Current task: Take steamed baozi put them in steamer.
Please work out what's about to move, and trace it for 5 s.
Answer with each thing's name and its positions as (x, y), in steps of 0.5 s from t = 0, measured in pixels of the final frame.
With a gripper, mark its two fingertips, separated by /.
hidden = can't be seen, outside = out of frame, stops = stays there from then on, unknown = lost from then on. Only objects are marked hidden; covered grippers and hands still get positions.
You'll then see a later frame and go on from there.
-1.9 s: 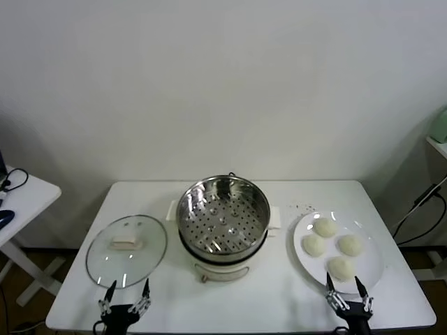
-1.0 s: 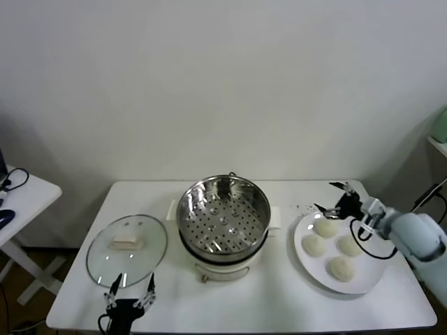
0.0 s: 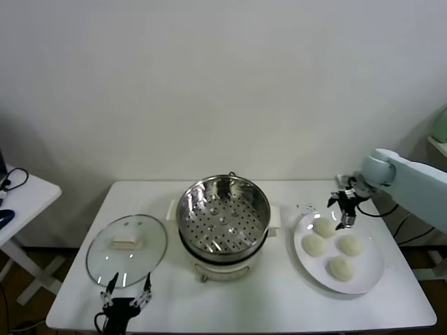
white baozi: (325, 227) (325, 227) (325, 227) (323, 228) (326, 225) (310, 189) (252, 180) (230, 187) (226, 200) stops
robot's left gripper: (117, 276)/(147, 275) (113, 277)/(143, 276) (111, 279)/(142, 278) (111, 280)/(142, 279) (111, 280)/(141, 279) (110, 283)/(140, 282) stops
robot's right gripper: (327, 209)/(335, 232) (326, 213)/(333, 235) (322, 215)/(328, 236) (323, 219)/(327, 238) (324, 217)/(327, 233) (300, 178)/(309, 195) (236, 172)/(254, 185) (220, 189)/(239, 194) (214, 199)/(233, 203) (213, 193)/(237, 201) (281, 182)/(299, 205)

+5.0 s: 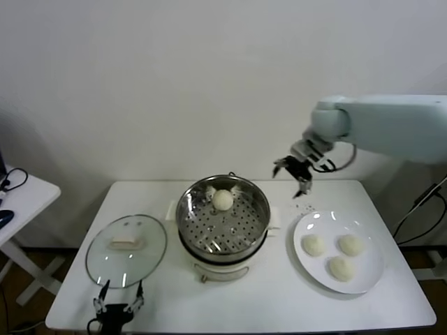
white baozi: (314, 245) (314, 245) (314, 245) (313, 245) (311, 243) (309, 232) (287, 185) (226, 181) (202, 203) (203, 215) (203, 215)
robot's left gripper: (107, 283)/(138, 282) (104, 284)/(135, 282) (104, 287)/(135, 285) (101, 290)/(132, 288) (100, 291)/(131, 289) (99, 290)/(131, 289) (102, 286)/(133, 285) (102, 280)/(134, 280) stops
robot's right gripper: (281, 182)/(299, 205) (320, 225)/(327, 252) (321, 233)/(326, 259) (313, 231)/(317, 256) (309, 236)/(312, 253) (305, 224)/(310, 241) (287, 172)/(294, 190) (216, 170)/(220, 189) (196, 199)/(201, 216) (198, 207)/(204, 228) (238, 184)/(249, 209)

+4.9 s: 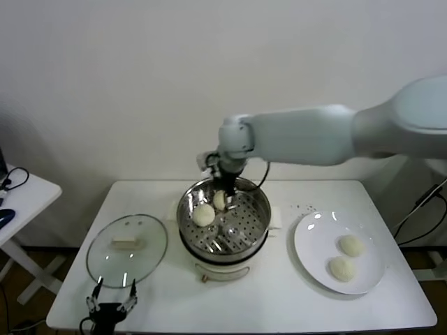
white baozi: (341, 268) (341, 268) (341, 268) (341, 268) (341, 267) (331, 238) (284, 199) (250, 197) (237, 216) (225, 236) (223, 239)
robot's right gripper: (221, 189)/(231, 214) (315, 209)/(330, 236) (333, 243)/(345, 271) (339, 254)/(349, 281) (338, 260)/(345, 283) (329, 240)/(337, 260) (281, 172)/(294, 192) (226, 213)/(248, 224) (216, 237)/(238, 240) (206, 239)/(235, 242) (230, 217)/(259, 224)

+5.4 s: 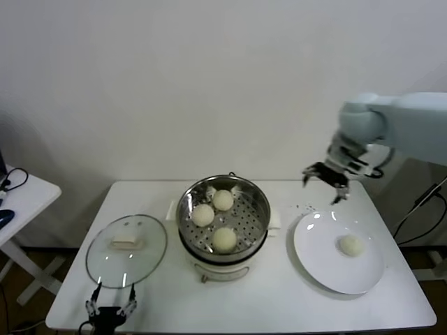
white baozi: (351, 245) (351, 245) (351, 245) (351, 245) (350, 244) (340, 222) (301, 183) (257, 186) (244, 203) (242, 214) (242, 217)
robot's left gripper: (99, 285)/(131, 285) (99, 286)/(131, 285) (96, 289)/(128, 288) (95, 291)/(127, 290) (94, 291)/(126, 290) (92, 291)/(125, 290) (91, 286)/(124, 285) (91, 283)/(125, 282) (92, 282)/(124, 281) (88, 283)/(121, 281) (85, 284)/(119, 283)
robot's right gripper: (310, 190)/(336, 210) (367, 217)/(379, 243) (358, 228)/(365, 253) (351, 233)/(359, 257) (346, 235)/(352, 255) (340, 222)/(346, 241) (299, 171)/(306, 191) (251, 177)/(259, 198) (240, 197)/(247, 217) (241, 207)/(249, 227) (241, 191)/(250, 217)

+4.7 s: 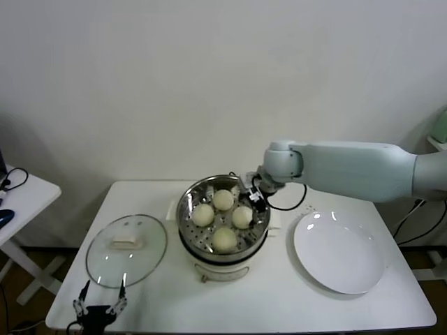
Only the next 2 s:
robot's left gripper: (87, 283)/(121, 282) (86, 283)/(119, 281) (94, 271)/(128, 269) (97, 266)/(130, 265) (97, 265)/(131, 264)
robot's right gripper: (240, 203)/(249, 228) (240, 170)/(244, 197) (257, 127)/(240, 151) (304, 130)/(275, 143) (333, 232)/(305, 234)

